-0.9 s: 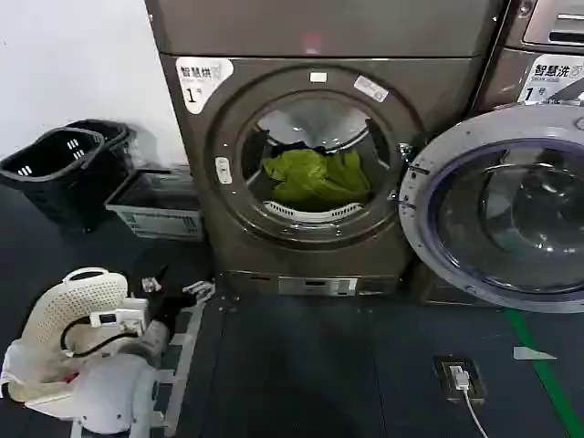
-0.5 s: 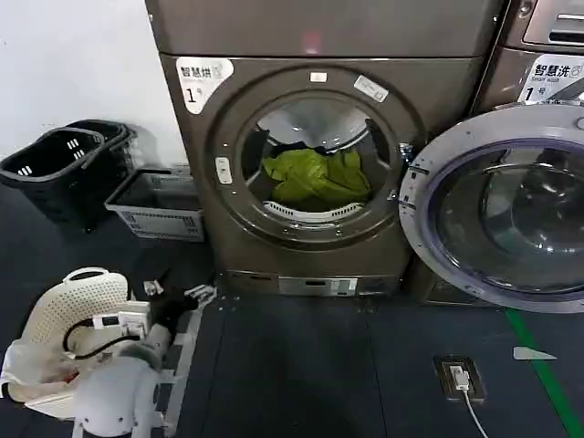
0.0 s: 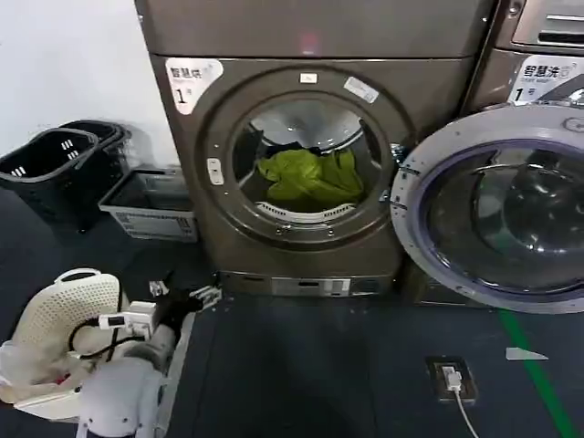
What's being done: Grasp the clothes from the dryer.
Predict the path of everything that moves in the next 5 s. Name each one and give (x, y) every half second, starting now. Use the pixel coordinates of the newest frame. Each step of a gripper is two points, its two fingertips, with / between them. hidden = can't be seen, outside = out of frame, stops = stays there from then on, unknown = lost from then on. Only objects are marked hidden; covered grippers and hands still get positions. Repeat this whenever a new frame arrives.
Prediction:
green garment: (311, 177) (295, 177) (283, 178) (273, 178) (269, 178) (268, 184) (267, 192) (266, 202) (263, 216) (259, 229) (256, 244)
robot's left gripper: (182, 273)/(216, 276) (181, 272)/(216, 275) (185, 272)/(219, 275) (189, 271)/(223, 274) (193, 270)/(226, 273) (192, 270)/(225, 273) (194, 270)/(227, 273) (199, 272)/(232, 276) (203, 273)/(235, 277) (205, 276)/(237, 280) (207, 276)/(239, 280)

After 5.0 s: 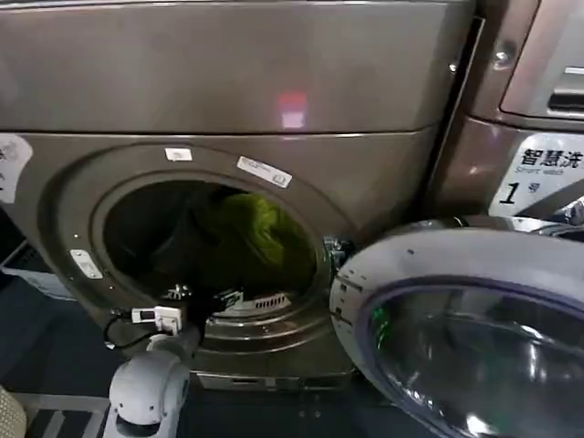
green garment: (256, 244) (255, 262) (254, 273) (254, 273) (254, 273) (254, 273) (254, 273) (257, 273) (259, 272) (250, 269) (243, 259)
robot's left gripper: (207, 276)/(239, 280) (220, 254)/(248, 257) (235, 204)/(260, 208) (261, 208)/(269, 231) (264, 236)/(259, 261) (266, 248)/(261, 273) (266, 270)/(263, 294) (269, 288)/(269, 288) (272, 289)/(272, 289) (278, 229)/(278, 229) (240, 169)/(240, 169)

